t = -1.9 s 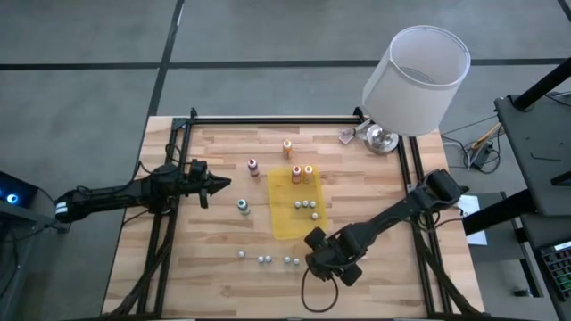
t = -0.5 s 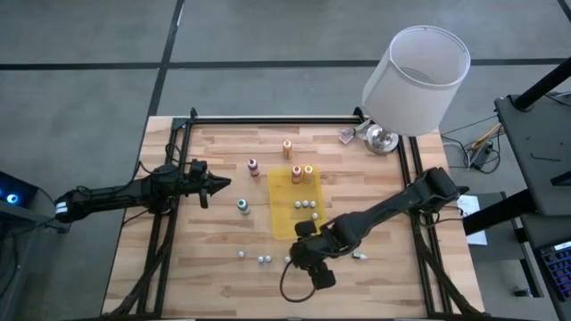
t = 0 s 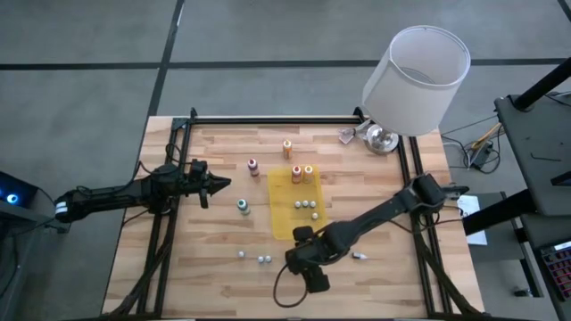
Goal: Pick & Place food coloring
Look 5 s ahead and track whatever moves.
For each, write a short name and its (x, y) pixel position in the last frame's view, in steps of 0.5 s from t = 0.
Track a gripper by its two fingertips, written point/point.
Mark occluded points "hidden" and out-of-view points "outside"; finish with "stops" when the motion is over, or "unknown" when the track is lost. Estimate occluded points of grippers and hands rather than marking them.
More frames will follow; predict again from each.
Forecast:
robot's right gripper: (301, 272)/(298, 259) (298, 269)/(296, 257) (297, 264)/(296, 252) (295, 265)/(294, 253) (295, 266)/(294, 254) (295, 268)/(295, 257) (295, 264)/(295, 260) (295, 263)/(295, 260) (295, 253)/(294, 250) (295, 226)/(295, 223) (301, 216)/(301, 213)

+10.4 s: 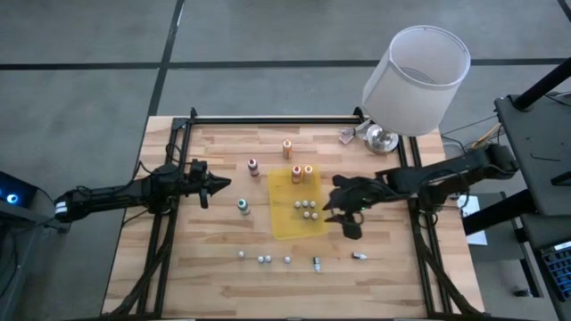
robot's right gripper: (324, 220)/(322, 211) (344, 225)/(341, 215) (355, 243)/(352, 233) (362, 248)/(359, 238) (362, 257)/(361, 248) (361, 258)/(359, 249) (358, 261)/(356, 252) stops

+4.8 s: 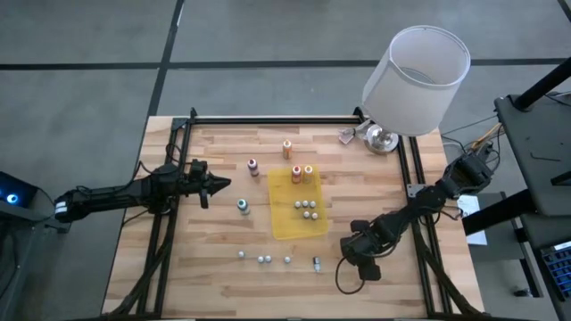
dark food coloring bottle with white cap: hidden hidden hidden hidden hidden (293, 219) (275, 164) (279, 128) (290, 120) (296, 114) (301, 110)
robot's right gripper: (357, 263)/(355, 254) (358, 262)/(356, 253) (358, 261)/(356, 253) (356, 259)/(355, 257) (327, 258)/(326, 255) (295, 223)/(296, 220) (275, 162)/(276, 160) (279, 120)/(280, 120) (297, 114)/(298, 115) (297, 110)/(297, 111) (300, 109)/(300, 110)

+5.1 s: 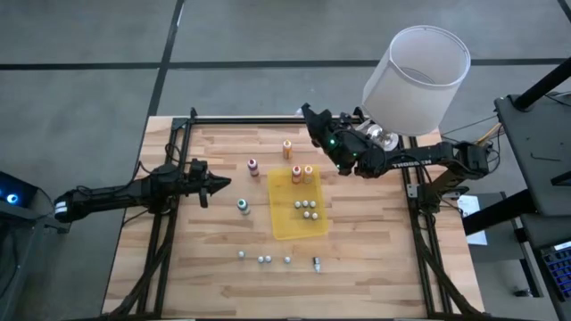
robot's left gripper: (232, 182)/(232, 182) (231, 175)/(231, 175) (222, 156)/(221, 157) (231, 138)/(229, 140) (264, 122)/(266, 123) (274, 114)/(271, 115) (284, 110)/(280, 112) (289, 111)/(285, 114) stops

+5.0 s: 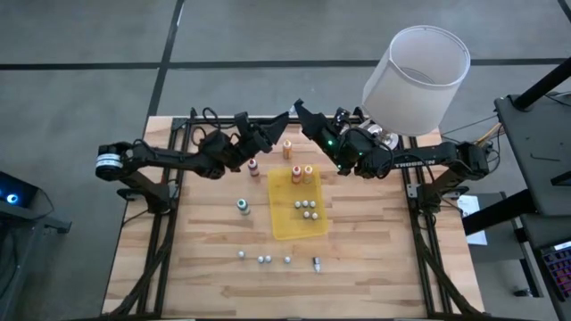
robot's left gripper: (285, 111)/(285, 115) (284, 110)/(286, 115) (285, 111)/(288, 121) (284, 114)/(290, 126) (284, 111)/(292, 124) (283, 109)/(292, 123) (281, 108)/(292, 121) (284, 108)/(293, 120) (284, 108)/(292, 118) stops

